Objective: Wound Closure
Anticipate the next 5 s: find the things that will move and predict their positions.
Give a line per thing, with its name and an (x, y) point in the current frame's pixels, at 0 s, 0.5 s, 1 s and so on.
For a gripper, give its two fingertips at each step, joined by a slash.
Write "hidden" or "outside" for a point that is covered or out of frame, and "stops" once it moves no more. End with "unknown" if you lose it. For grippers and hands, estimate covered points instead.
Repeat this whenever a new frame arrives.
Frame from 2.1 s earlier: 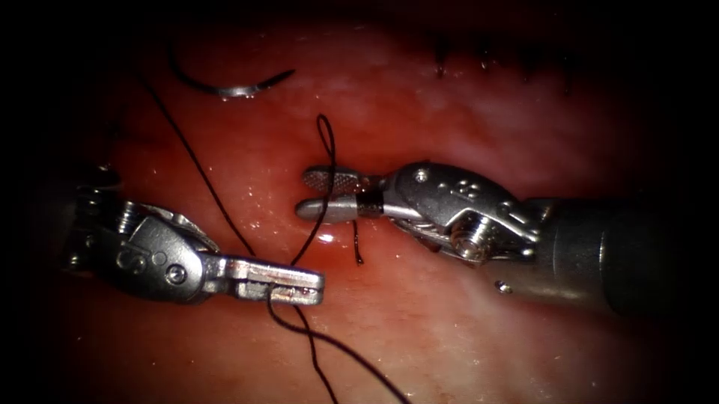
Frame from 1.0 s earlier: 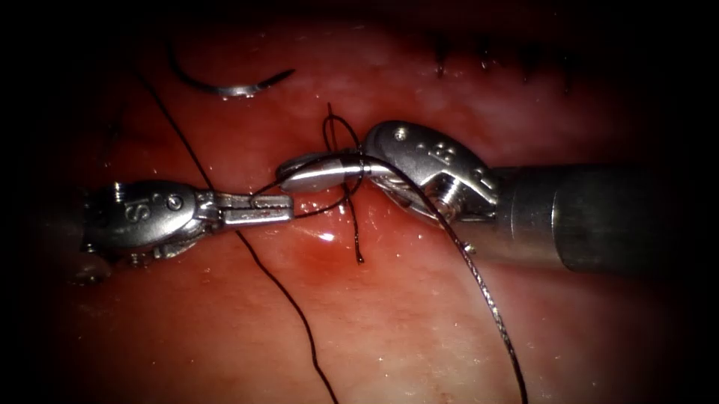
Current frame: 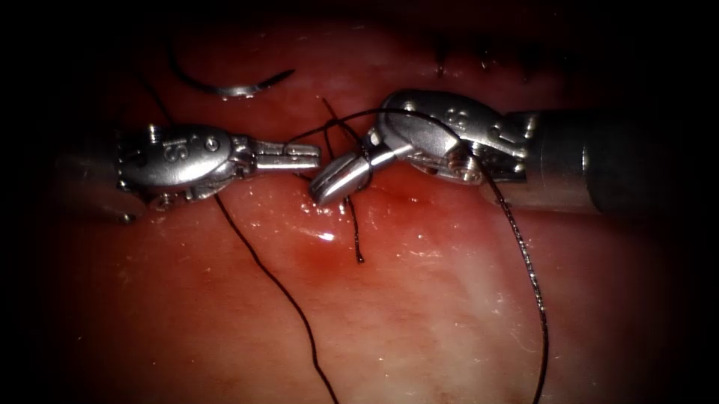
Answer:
black suture thread: (359, 208) (368, 212) (371, 213) (371, 216) (371, 222) (361, 235) (346, 252) (328, 261) (309, 268) (290, 275) (282, 266)
short black suture tail: (357, 246) (357, 246) (357, 246) (358, 247) (358, 251) (353, 235) (344, 206) (342, 189) (341, 177) (339, 164) (342, 143)
left gripper: (320, 151)/(320, 164) (327, 148)/(327, 160) (329, 147)/(329, 158) (321, 149)/(321, 160) (310, 154)/(310, 165) (310, 199)/(310, 211) (318, 271)/(317, 284) outside outside outside outside
right gripper: (319, 203)/(311, 193) (350, 244)/(308, 210) (368, 256)/(309, 220) (373, 258)/(321, 233) (363, 266)/(343, 255) (355, 249)/(346, 243) (347, 214)/(338, 209) (341, 195)/(332, 189) (336, 180)/(328, 173) (330, 165)/(324, 157) (367, 151)/(349, 99)

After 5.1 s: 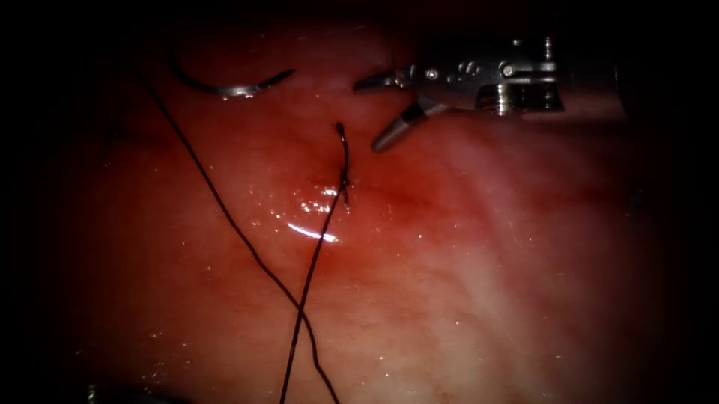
black suture thread: (281, 264) (290, 281) (329, 252) (371, 202) (374, 183) (382, 191) (387, 195) (383, 196) (378, 203) (372, 216) (377, 224)
left gripper: outside (300, 307)/(297, 328) (360, 212)/(357, 231) (448, 135)/(448, 155) (442, 93)/(440, 110) (424, 90)/(420, 102) (402, 108)/(400, 121) (337, 111)/(336, 124) (311, 132)/(312, 144) (309, 154)/(310, 166) (329, 176)/(329, 189)
right gripper: (374, 148)/(354, 88) (408, 232)/(401, 166) (358, 201)/(355, 178) (283, 182)/(281, 173) (256, 195)/(257, 184) (234, 224)/(234, 212) (254, 224)/(254, 212) (275, 207)/(282, 174) (302, 188)/(319, 139) (330, 167)/(349, 136) (316, 167)/(355, 138)

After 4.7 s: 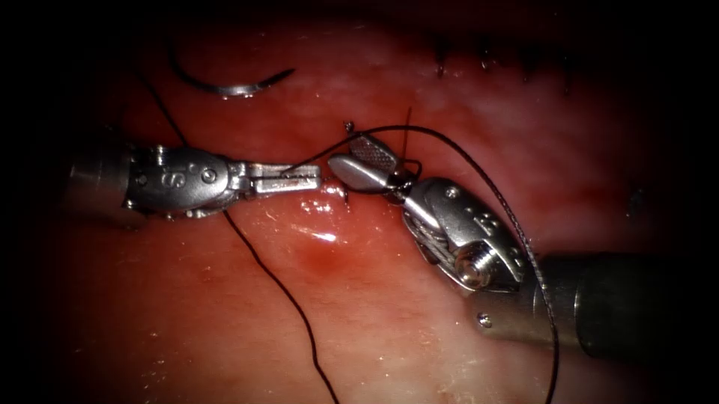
black suture thread: (371, 224) (382, 224) (388, 230) (388, 230) (388, 230) (381, 211) (363, 199) (354, 194) (354, 189) stops
short black suture tail: (349, 138) (349, 138) (343, 145) (342, 146) (341, 148) (347, 157) (350, 183) (353, 207) (351, 222) (349, 222) (373, 196)
left gripper: (319, 171)/(320, 183) (336, 180)/(335, 193) (347, 192)/(346, 205) (346, 190)/(345, 204) (344, 189)/(343, 202) (328, 123)/(326, 135) (334, 44)/(332, 53) outside outside outside outside
right gripper: (329, 163)/(352, 139) (307, 169)/(357, 138) (298, 141)/(358, 117) (308, 141)/(346, 125) (318, 140)/(333, 133) (332, 145)/(342, 140) (337, 177)/(348, 169) (340, 205)/(353, 197) (336, 220)/(349, 212) (316, 244)/(341, 226) (303, 300)/(368, 251)

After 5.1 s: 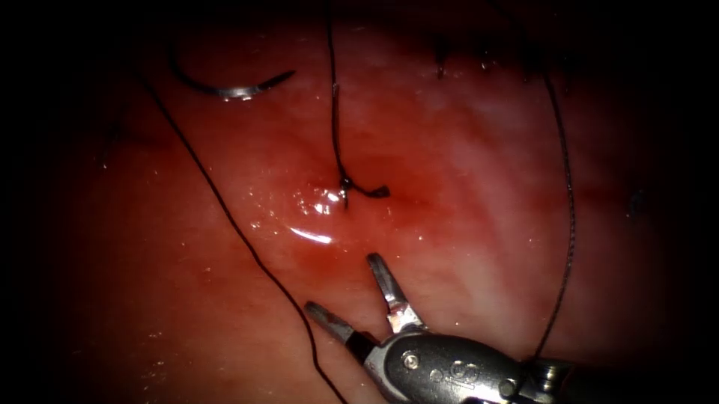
black suture thread: (359, 185) (359, 197) (359, 202) (359, 202) (359, 202) (359, 202) (359, 202) (359, 202) (371, 224) stops
left gripper: outside outside outside outside outside outside outside (494, 4)/(492, 11) (429, 25)/(425, 30) (454, 11)/(449, 16) (452, 73)/(434, 161)
right gripper: (307, 305)/(373, 255) (311, 195)/(370, 134) (303, 143)/(352, 84) (278, 156)/(319, 101) (279, 160)/(297, 131) (318, 161)/(339, 121) (425, 182)/(454, 124) (568, 210)/(595, 154) outside outside (567, 244)/(573, 237)

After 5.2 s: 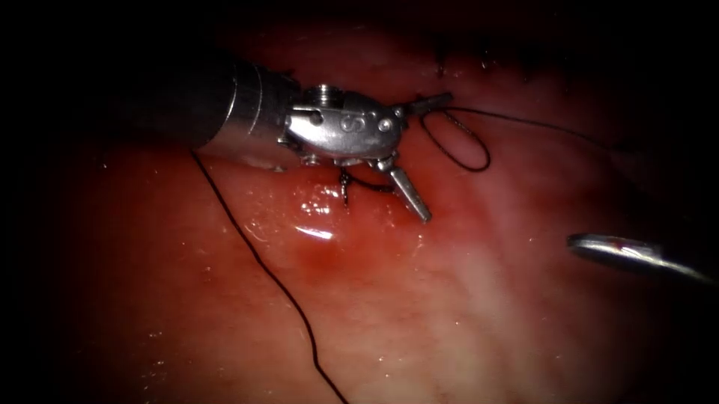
short black suture tail: (380, 186) (375, 185) (372, 184) (372, 184) (372, 184) (372, 184) (350, 192) (333, 201) (329, 206) hidden hidden
left gripper: (452, 98)/(428, 219) (419, 73)/(407, 193) (381, 54)/(372, 178) (365, 86)/(359, 194) (388, 153)/(394, 214) (392, 166)/(397, 198) (367, 187)/(368, 198) (343, 197)/(344, 209) (336, 203)/(336, 216) (335, 206)/(334, 219) (328, 213)/(327, 227)
right gripper: (567, 244)/(573, 237) (502, 186)/(531, 141) (457, 158)/(498, 91) (441, 175)/(480, 106) (430, 187)/(468, 115) (429, 191)/(465, 119) (403, 218)/(425, 143) (354, 232)/(363, 156) (307, 225)/(306, 152) (277, 219)/(270, 152) (264, 219)/(256, 168)

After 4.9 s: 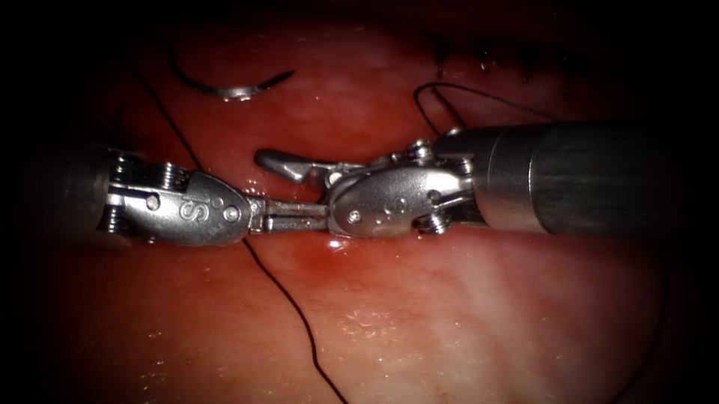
left gripper: (329, 211)/(328, 226) (325, 222)/(322, 235) (326, 230)/(324, 244) (240, 244)/(239, 258) (169, 210)/(167, 304) (113, 210)/(101, 320) (175, 165)/(168, 254) (220, 46)/(244, 132) (262, 39)/(282, 118) (276, 63)/(287, 131) (286, 84)/(286, 108)
right gripper: (264, 219)/(255, 157) (263, 221)/(258, 210) (258, 219)/(248, 151) (317, 199)/(329, 123) (358, 189)/(385, 107) (369, 192)/(400, 105) (446, 180)/(472, 94) (464, 215)/(486, 129) (432, 245)/(451, 160) (422, 251)/(440, 166) (420, 255)/(437, 170)

